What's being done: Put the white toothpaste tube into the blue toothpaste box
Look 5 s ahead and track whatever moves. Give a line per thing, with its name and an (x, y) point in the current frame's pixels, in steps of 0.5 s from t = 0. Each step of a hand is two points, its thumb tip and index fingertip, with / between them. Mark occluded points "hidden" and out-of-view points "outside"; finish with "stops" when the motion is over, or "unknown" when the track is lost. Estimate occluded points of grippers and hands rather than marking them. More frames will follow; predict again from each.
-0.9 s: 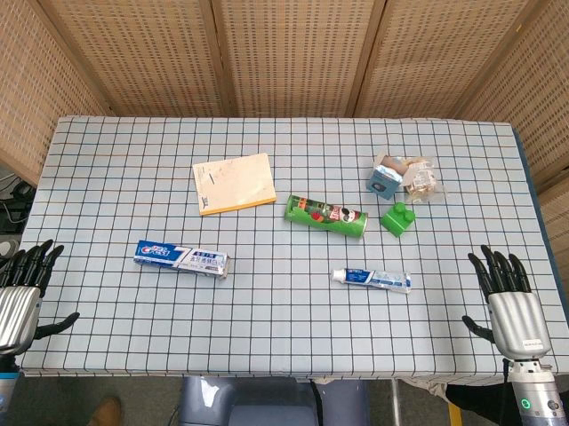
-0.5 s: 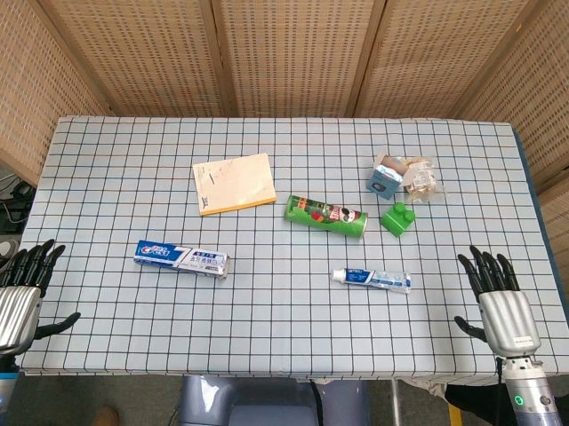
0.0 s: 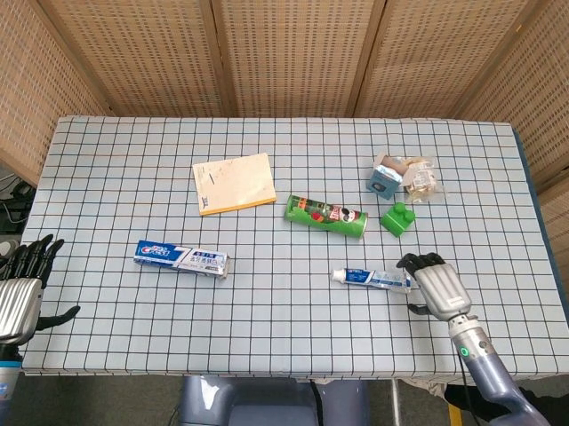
white and blue toothpaste tube: (372, 279) (372, 279) (372, 279) (372, 278) (373, 277) (377, 278) (385, 276) (390, 275) (392, 262) (399, 232) (389, 211)
blue toothpaste box: (181, 259) (181, 259) (181, 259) (181, 259) (181, 259) (181, 259) (181, 259) (181, 262) (191, 253) (214, 238) (238, 240)
left robot hand: (79, 307)/(63, 241) (79, 306)/(63, 240) (80, 305)/(65, 239) (82, 306)/(68, 239) (99, 291)/(97, 228) (137, 277)/(151, 222) (161, 277)/(177, 235) (164, 275)/(175, 246) (178, 266)/(180, 242) (202, 259)/(199, 233) (226, 262)/(222, 235)
right robot hand: (408, 306)/(397, 265) (379, 296)/(370, 261) (377, 290)/(373, 267) (378, 289)/(376, 270) (381, 288)/(380, 271) (386, 288)/(385, 272) (394, 287)/(392, 270) (398, 286)/(397, 269) (401, 274)/(399, 256) (409, 244)/(407, 226) (402, 224)/(400, 204)

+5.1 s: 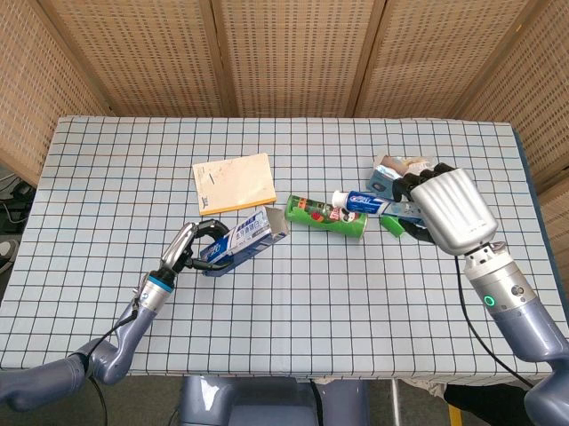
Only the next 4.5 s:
white and blue toothpaste tube: (387, 208) (359, 225) (341, 239) (323, 252) (309, 258) hidden hidden hidden hidden hidden
blue toothpaste box: (243, 241) (247, 248) (253, 254) (259, 261) (266, 269) (284, 275) (277, 264) (247, 245) (233, 257) (213, 262)
left robot hand: (230, 263)/(227, 236) (234, 269)/(232, 241) (239, 273)/(238, 246) (244, 280)/(245, 250) (252, 285)/(253, 257) (267, 286)/(267, 260) (259, 277)/(257, 250) (225, 262)/(226, 232) (217, 268)/(216, 244) (202, 270)/(198, 250)
right robot hand: (400, 221)/(397, 200) (373, 236)/(370, 216) (357, 249)/(351, 229) (341, 263)/(334, 242) (325, 267)/(318, 247) (317, 258)/(276, 193) (384, 195)/(360, 112) (454, 175)/(452, 91) (455, 215)/(451, 143) (446, 240)/(440, 175)

